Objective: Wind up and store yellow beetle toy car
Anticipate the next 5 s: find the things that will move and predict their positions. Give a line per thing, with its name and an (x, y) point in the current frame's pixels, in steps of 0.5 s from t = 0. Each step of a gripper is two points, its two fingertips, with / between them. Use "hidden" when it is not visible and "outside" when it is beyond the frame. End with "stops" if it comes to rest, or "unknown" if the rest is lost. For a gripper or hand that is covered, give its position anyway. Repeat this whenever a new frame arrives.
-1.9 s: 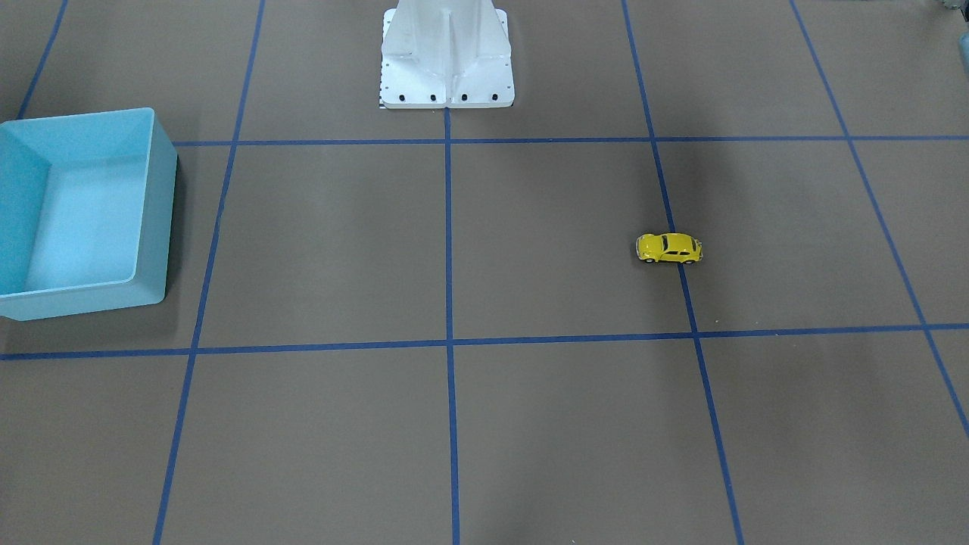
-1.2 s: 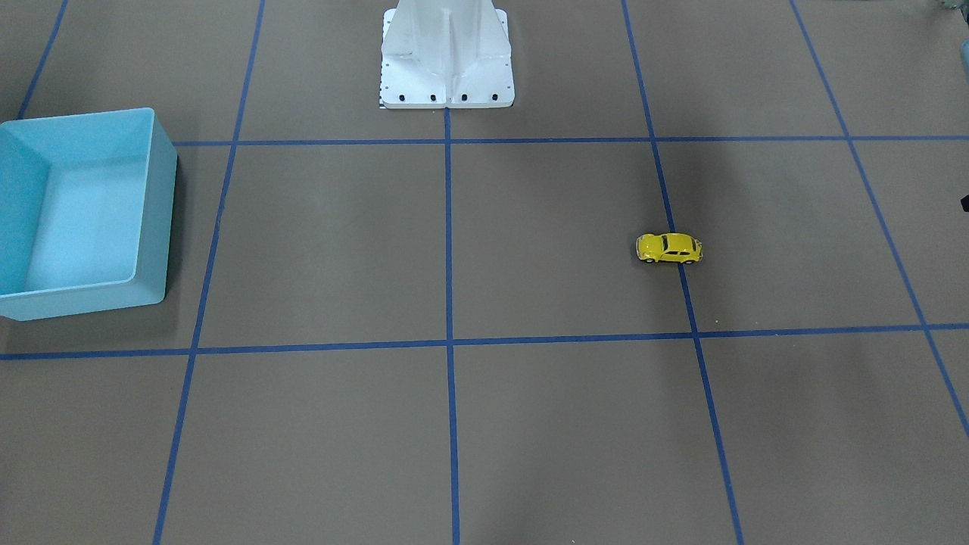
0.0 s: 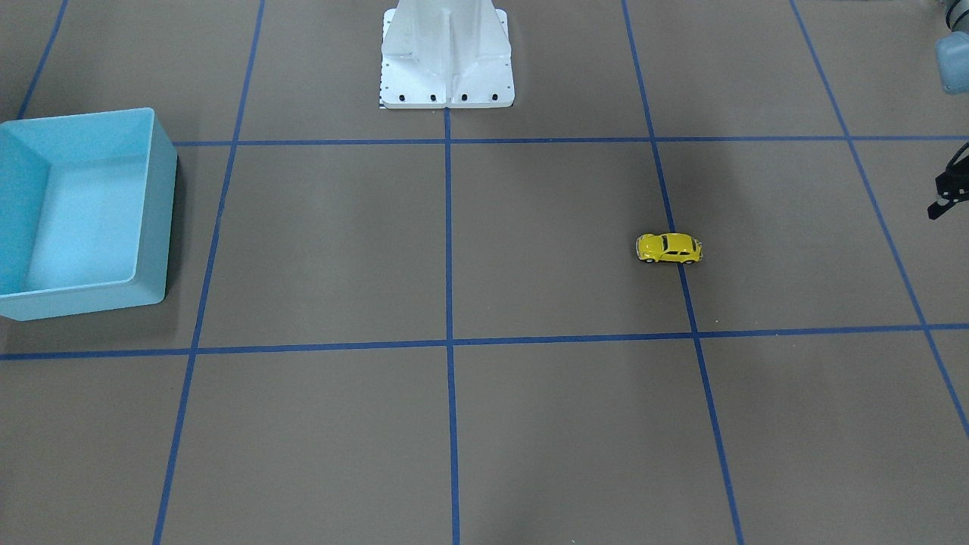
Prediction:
robot's left gripper: outside/(929, 217) (916, 250)/(857, 220) (765, 234)/(723, 192) (680, 214)/(652, 172) (683, 227)/(667, 183) (704, 249)/(691, 205) (692, 266)/(679, 222) (686, 277)/(674, 232) (675, 274)/(665, 229) (673, 272)/(664, 231) (676, 268)/(671, 246)

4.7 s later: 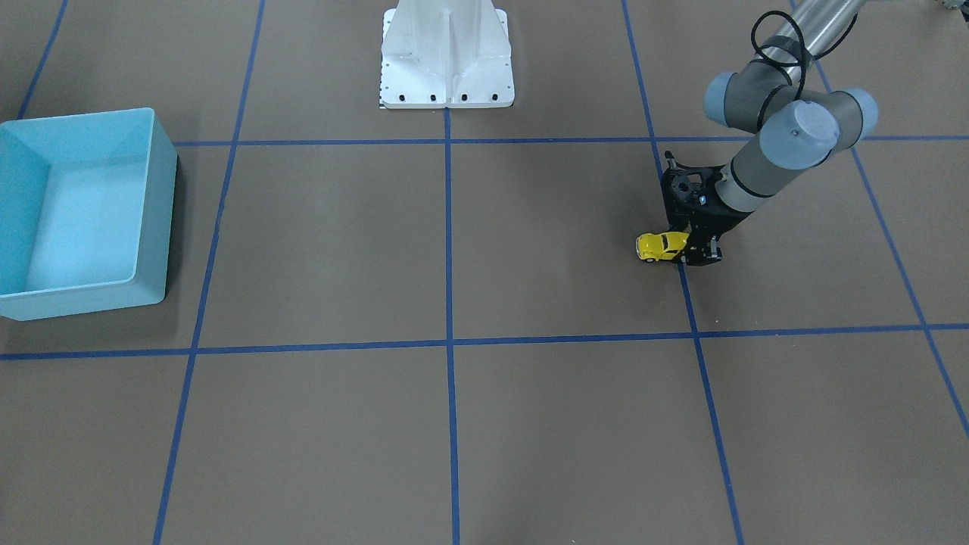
yellow beetle toy car: (668, 247) (673, 248) (665, 245) (633, 237) (623, 241) (626, 245) (631, 246) (636, 247) (644, 251) (652, 254) (661, 255)
robot's left gripper: (671, 268)/(665, 239) (682, 269)/(676, 247) (673, 266)/(667, 243) (632, 257)/(627, 235) (618, 262)/(615, 239) (624, 267)/(621, 245) (627, 268)/(624, 246) (633, 268)/(630, 246) (645, 270)/(642, 248) (653, 273)/(649, 251) (661, 274)/(657, 252)

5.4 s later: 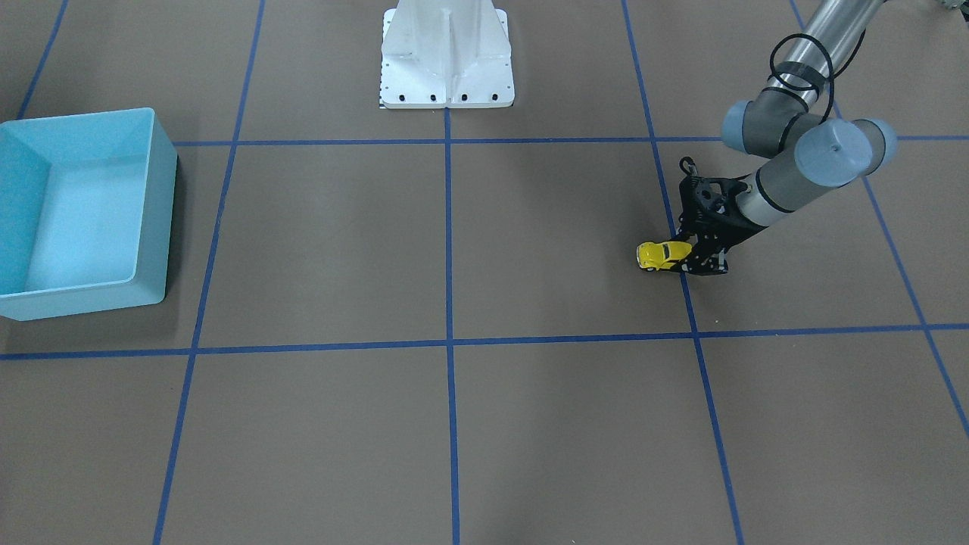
yellow beetle toy car: (669, 256) (677, 256) (685, 256) (693, 256) (668, 259) (596, 260) (520, 261) (483, 262) stops
robot's left gripper: (668, 275)/(664, 253) (681, 275)/(676, 253) (687, 275)/(682, 253) (693, 275)/(688, 253) (699, 282)/(690, 244) (710, 287)/(698, 242) (759, 283)/(739, 237) (818, 259)/(786, 213) (929, 253)/(878, 213) outside/(962, 193) outside/(961, 182)

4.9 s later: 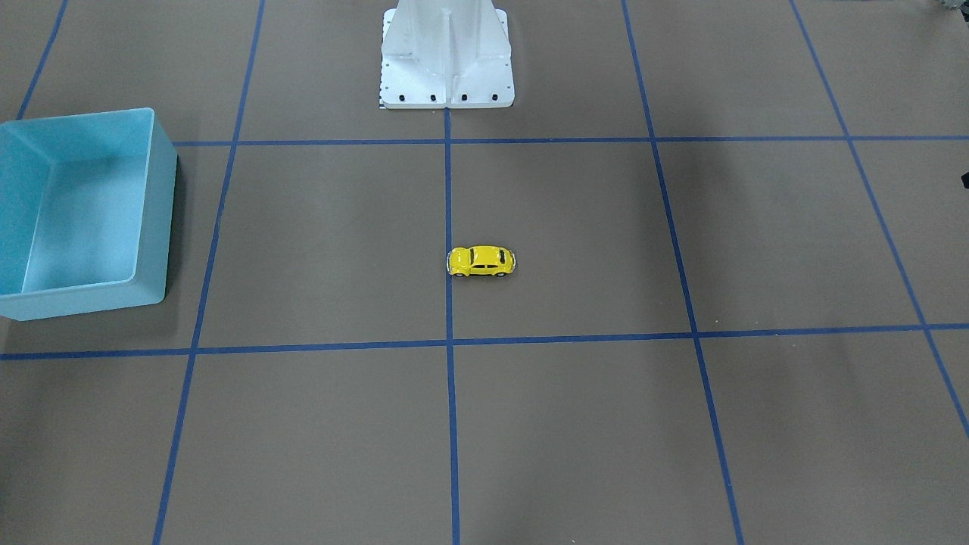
robot's right gripper: outside (75, 269)/(5, 314) (152, 254)/(91, 306) (272, 211)/(238, 263) (331, 188)/(316, 244) (358, 225)/(357, 282) (421, 239)/(424, 294) (455, 219)/(458, 270) (460, 215)/(467, 261) (458, 233)/(463, 278) (466, 225)/(465, 271)

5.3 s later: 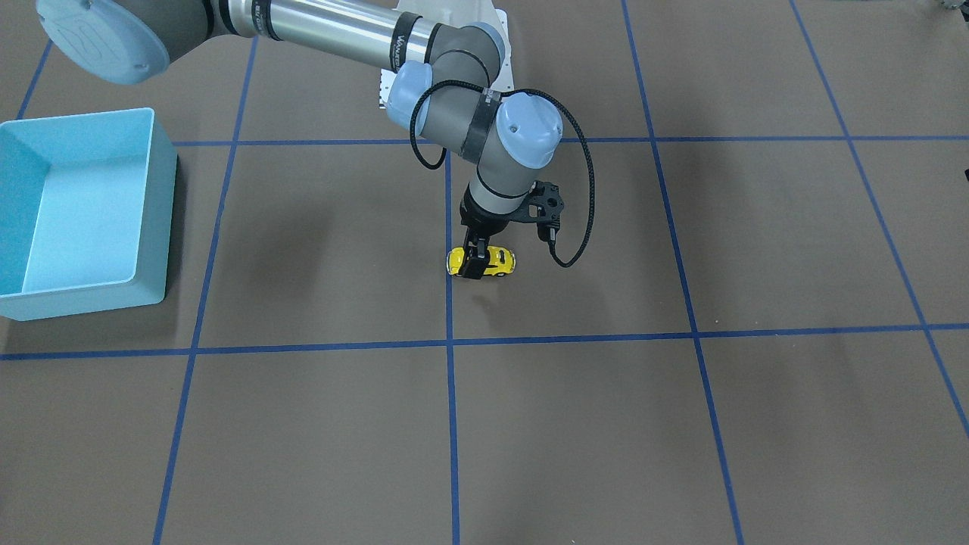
yellow beetle toy car: (481, 262) (481, 262) (482, 262) (482, 262) (449, 280) (417, 297) (312, 294) (195, 288) (158, 277) (124, 267) (98, 259)
robot's right gripper: (465, 226)/(464, 272) (464, 234)/(463, 279) (466, 244)/(466, 283) (470, 251)/(470, 275) (467, 253)/(468, 279) (412, 283)/(408, 312) (310, 296)/(298, 327) (192, 274)/(173, 304) (79, 236)/(58, 264) (57, 224)/(36, 252) (70, 214)/(35, 264)

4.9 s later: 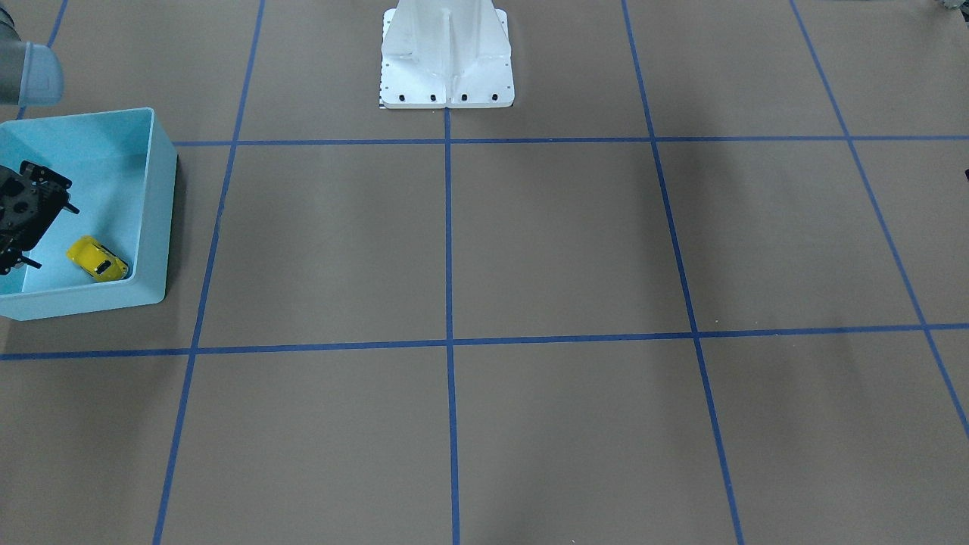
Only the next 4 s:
robot's right gripper: (71, 214)/(37, 263) (16, 222)/outside outside outside outside stops

